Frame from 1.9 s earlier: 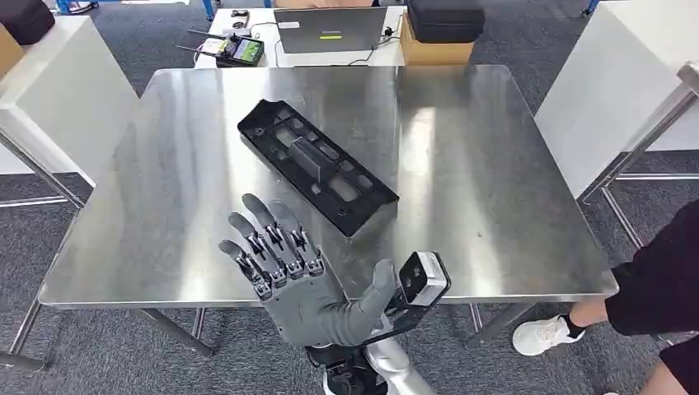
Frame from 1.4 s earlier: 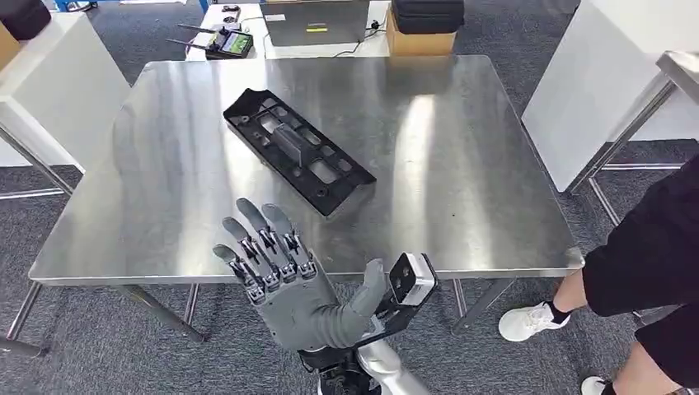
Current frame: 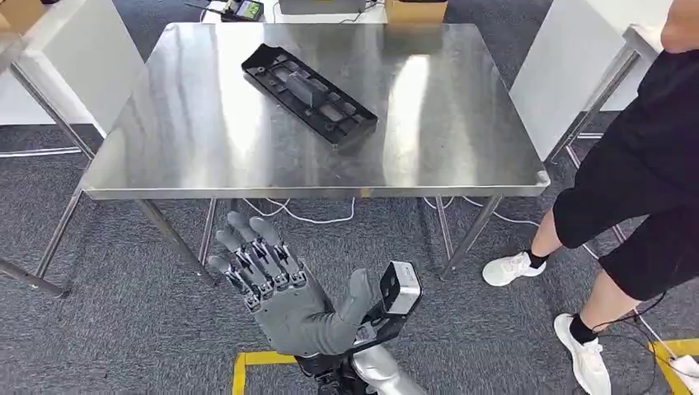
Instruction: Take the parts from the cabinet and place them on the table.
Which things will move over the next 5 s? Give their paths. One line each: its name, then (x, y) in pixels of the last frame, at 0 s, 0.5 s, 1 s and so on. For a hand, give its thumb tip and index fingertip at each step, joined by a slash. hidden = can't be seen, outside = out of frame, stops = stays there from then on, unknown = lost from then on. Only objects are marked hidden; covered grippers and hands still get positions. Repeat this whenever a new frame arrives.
grey five-fingered robot hand: (359, 273)/(256, 219) (353, 275)/(261, 224) (348, 277)/(266, 229) (360, 282)/(320, 265) (389, 335)/(375, 339) outside outside outside outside outside outside
human hand on the left: outside outside (679, 39)/(667, 74) (619, 77)/(607, 97) (571, 91)/(559, 99) (563, 75)/(551, 82) (560, 63)/(548, 69) (554, 55)/(542, 62) (548, 51)/(536, 59) (532, 47)/(521, 52) (549, 46)/(540, 52)

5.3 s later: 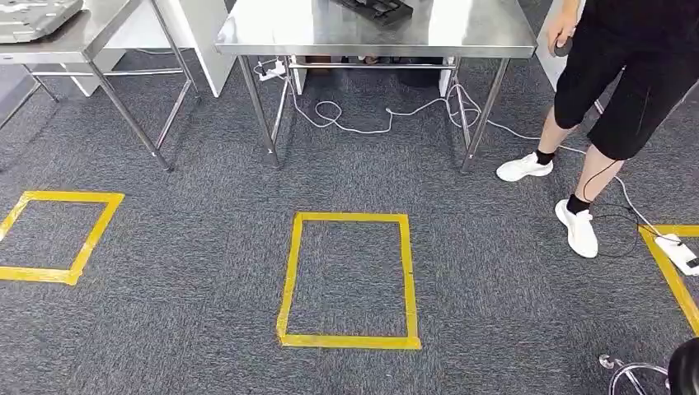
human hand on the left: (559, 45)/(552, 52) (561, 45)/(553, 52) (563, 46)/(554, 52) (565, 47)/(556, 55) (568, 51)/(560, 59) (567, 49)/(560, 59) (532, 43)/(523, 50) (451, 29)/(446, 38) (386, 23)/(381, 31) (316, 24)/(313, 33) (249, 27)/(246, 35)
human hand on the right: outside outside outside outside outside outside (684, 62)/(695, 72) (593, 36)/(595, 47) (512, 18)/(516, 28) (435, 5)/(440, 13) (365, 1)/(371, 6)

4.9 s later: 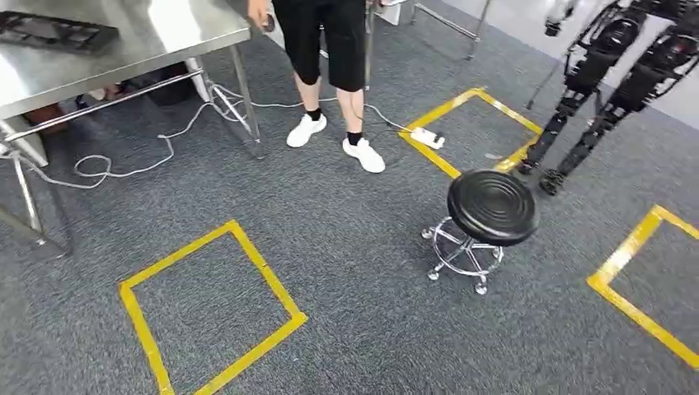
human hand on the left: (264, 24)/(261, 32) (190, 39)/(186, 46) (115, 53)/(112, 61) outside outside outside outside outside outside outside outside
human hand on the right: (380, 1)/(386, 5) (306, 2)/(313, 8) (232, 3)/(240, 10) (154, 9)/(165, 17) (75, 20)/(87, 28) outside outside outside outside outside outside

